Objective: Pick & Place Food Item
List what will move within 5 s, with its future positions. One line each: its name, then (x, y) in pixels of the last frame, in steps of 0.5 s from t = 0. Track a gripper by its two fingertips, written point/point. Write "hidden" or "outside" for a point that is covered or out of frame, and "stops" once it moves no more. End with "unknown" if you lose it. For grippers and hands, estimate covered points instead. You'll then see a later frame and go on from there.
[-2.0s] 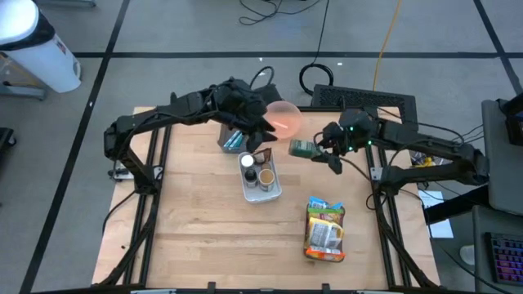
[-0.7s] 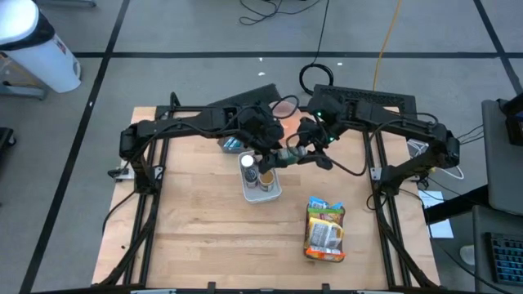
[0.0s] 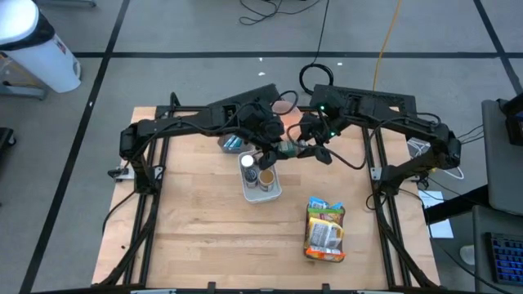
green spice bottle: (287, 149) (299, 131) (305, 123) (303, 123) (303, 123) (305, 125) (306, 122) (307, 120) (299, 141) (279, 160) (266, 165)
robot's left gripper: (287, 150)/(288, 160) (297, 133)/(298, 143) (304, 128)/(303, 139) (304, 128)/(303, 138) (303, 125)/(303, 136) (304, 123)/(305, 137) (305, 117)/(307, 130) (298, 106)/(300, 119) (279, 88)/(282, 100) (243, 70)/(247, 79) (239, 93)/(242, 103)
robot's right gripper: (296, 156)/(294, 146) (310, 132)/(308, 115) (312, 124)/(307, 110) (305, 125)/(299, 114) (303, 123)/(300, 115) (309, 125)/(304, 118) (311, 125)/(305, 118) (312, 124)/(306, 116) (312, 136)/(306, 127) (281, 167)/(278, 157) (261, 162)/(260, 151)

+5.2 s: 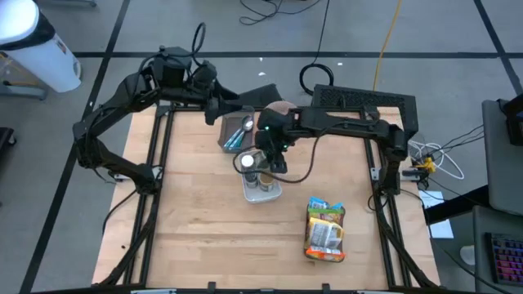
green spice bottle: (264, 163) (265, 163) (264, 168) (263, 173) (264, 172) (265, 167) (265, 169) (266, 165) (270, 157) (277, 158) (286, 168)
robot's left gripper: (239, 96)/(242, 106) (240, 98)/(242, 108) (240, 97)/(242, 108) (240, 98)/(242, 108) (241, 101)/(243, 111) (242, 101)/(244, 111) (242, 101)/(244, 111) (242, 101)/(244, 112) (240, 104)/(242, 115) (237, 133)/(236, 145) (243, 172)/(241, 187)
robot's right gripper: (264, 162)/(263, 152) (268, 160)/(267, 150) (267, 170)/(266, 160) (262, 171)/(261, 161) (264, 170)/(263, 160) (268, 167)/(267, 158) (269, 168)/(268, 159) (271, 164)/(271, 155) (271, 168)/(270, 159) (273, 162)/(272, 152) (286, 174)/(285, 165)

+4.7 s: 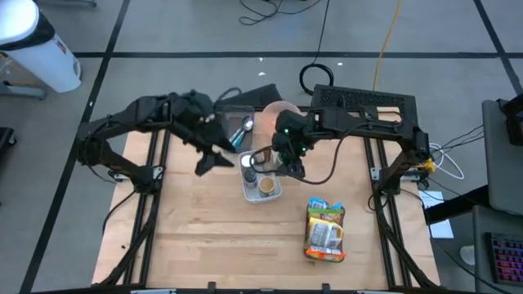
green spice bottle: (279, 161) (291, 171) (308, 172) (319, 158) (318, 157) (316, 155) (316, 155) (313, 154) (299, 156) (279, 159) (268, 172)
tan-topped spice jar: (266, 186) (266, 186) hidden hidden hidden hidden hidden hidden (268, 174) (268, 174) hidden
robot's left gripper: (237, 151)/(235, 164) (251, 185)/(248, 199) (265, 200)/(260, 212) (269, 196)/(267, 203) (268, 198)/(266, 204) (266, 194)/(265, 199) (267, 181)/(266, 186) (267, 186)/(266, 191) (267, 174)/(265, 179) (248, 125)/(246, 130) (243, 128)/(239, 131)
robot's right gripper: (279, 168)/(278, 158) (286, 174)/(287, 165) (305, 176)/(307, 167) (318, 157)/(321, 149) (314, 157)/(318, 149) (313, 156)/(316, 148) (313, 156)/(316, 148) (311, 155)/(315, 147) (300, 156)/(302, 148) (276, 161)/(275, 151) (265, 177)/(261, 166)

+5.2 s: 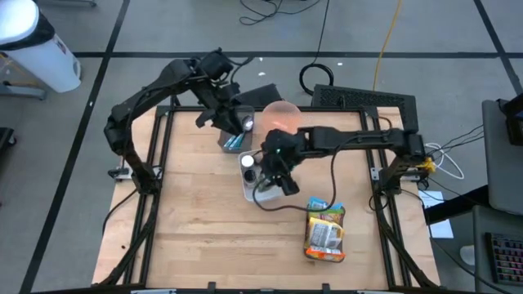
green spice bottle: (266, 179) (265, 181) (263, 184) (261, 186) stops
robot's left gripper: (242, 133)/(238, 135) (244, 128)/(239, 130) (248, 121)/(243, 123) (249, 122)/(244, 125) (249, 123)/(244, 126) (249, 124)/(244, 127) (243, 117)/(239, 120) (207, 103)/(205, 109) (201, 114)/(200, 119) (193, 124)/(193, 128) (185, 128)/(186, 132)
robot's right gripper: (265, 185)/(261, 174) (263, 190)/(259, 180) (261, 192)/(257, 182) (261, 193)/(257, 183) (262, 193)/(258, 183) (260, 192)/(256, 183) (252, 180)/(250, 169) (272, 129)/(272, 129) (308, 124)/(308, 124) (333, 129)/(333, 129) (340, 134)/(340, 134)

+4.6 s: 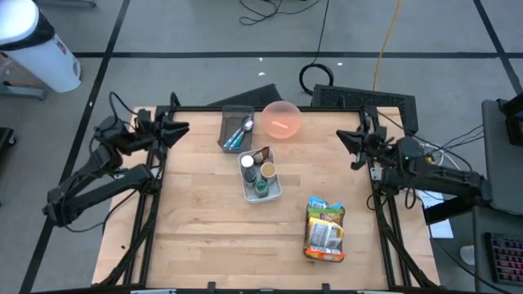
robot's left gripper: (191, 124)/(191, 128) (181, 127)/(181, 131) (191, 131)/(191, 134) (194, 133)/(195, 137) stops
robot's right gripper: (335, 131)/(335, 131) (340, 135)/(340, 135) (340, 136)/(340, 136) (337, 139)/(337, 139) (334, 141)/(334, 141) stops

